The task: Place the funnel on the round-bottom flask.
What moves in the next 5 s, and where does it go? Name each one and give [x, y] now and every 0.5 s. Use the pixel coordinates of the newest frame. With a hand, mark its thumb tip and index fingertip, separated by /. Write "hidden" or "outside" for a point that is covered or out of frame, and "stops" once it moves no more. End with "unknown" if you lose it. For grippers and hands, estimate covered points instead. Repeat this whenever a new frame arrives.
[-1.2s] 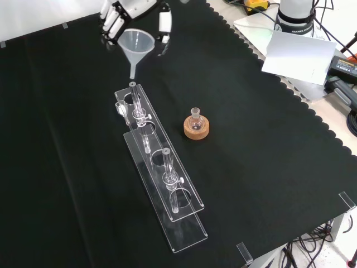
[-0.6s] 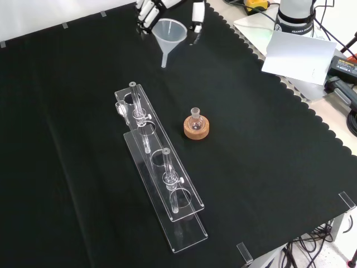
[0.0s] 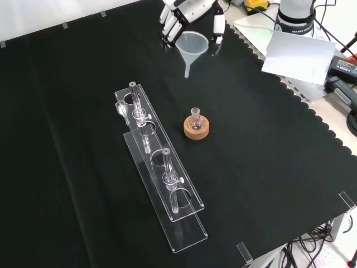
translucent plastic funnel: [191, 49] [195, 62] [198, 73] [197, 80] [196, 84] [193, 88] [194, 91] [193, 92] stops
white five-fingered robot hand: [214, 55]/[168, 50] [216, 67]/[173, 65] [218, 78]/[177, 79] [217, 85]/[176, 86] [215, 90]/[174, 91] [213, 93]/[172, 95] [214, 96]/[173, 99] [213, 99]/[173, 100] [213, 99]/[173, 101] [214, 98]/[176, 102] [215, 99]/[176, 102]

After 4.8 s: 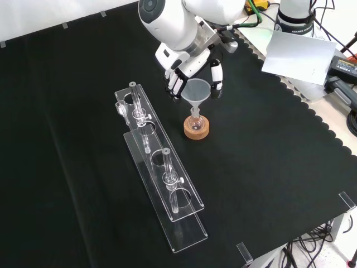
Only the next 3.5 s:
translucent plastic funnel: [195, 93] [197, 95] [198, 100] stops
white five-fingered robot hand: [214, 98]/[176, 102] [216, 100]/[178, 105] [217, 103]/[180, 110] [217, 103]/[180, 112] [216, 102]/[178, 112] [219, 101]/[179, 113] [224, 97]/[178, 108] [222, 86]/[172, 93]

